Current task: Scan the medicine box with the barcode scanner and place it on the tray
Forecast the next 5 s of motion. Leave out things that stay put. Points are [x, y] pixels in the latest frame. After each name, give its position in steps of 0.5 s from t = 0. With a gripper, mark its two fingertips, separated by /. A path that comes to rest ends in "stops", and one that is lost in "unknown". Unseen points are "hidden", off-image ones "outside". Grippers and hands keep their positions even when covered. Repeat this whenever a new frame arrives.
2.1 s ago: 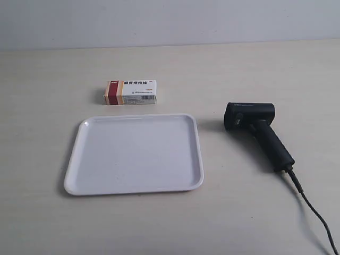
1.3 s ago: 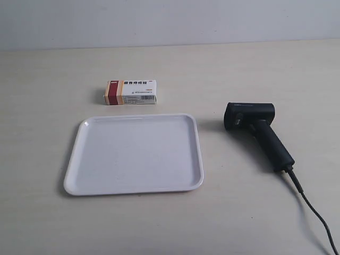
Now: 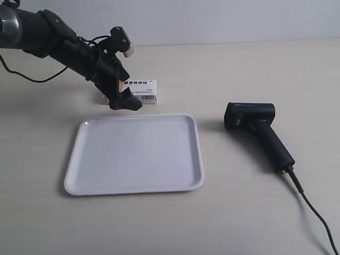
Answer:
white and red medicine box: [131, 92] [136, 87] [142, 81] [144, 93] [139, 101] [140, 100] [131, 102] [130, 118] [141, 139] [139, 143] [137, 151]
black barcode scanner: [260, 132] [260, 132] [260, 132] [260, 132] [261, 131] [261, 131] [274, 110] [267, 122] [261, 132] stops
robot's left gripper: [127, 79]/[139, 107] [135, 89]/[141, 103] [134, 73]/[136, 84] [139, 85]/[141, 103] [129, 91]/[132, 108] [130, 92]/[132, 109] [122, 95]/[124, 113] [122, 114]/[123, 131] [134, 133]/[136, 150] [132, 113]/[140, 160] [125, 83]/[141, 142]
robot's right gripper: outside outside outside outside [250, 132]/[286, 129] [246, 132]/[271, 128] [257, 113]/[283, 103] [251, 124]/[276, 117] [246, 134]/[271, 127] [243, 132]/[275, 126] [272, 82]/[309, 78]

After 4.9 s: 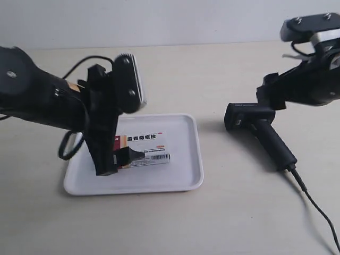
robot's left gripper: [132, 98]/[142, 155] [90, 51]/[91, 53] [9, 129]/[10, 130] outside outside outside stops
robot's right gripper: [261, 95]/[301, 89] outside outside outside outside outside outside outside outside outside outside

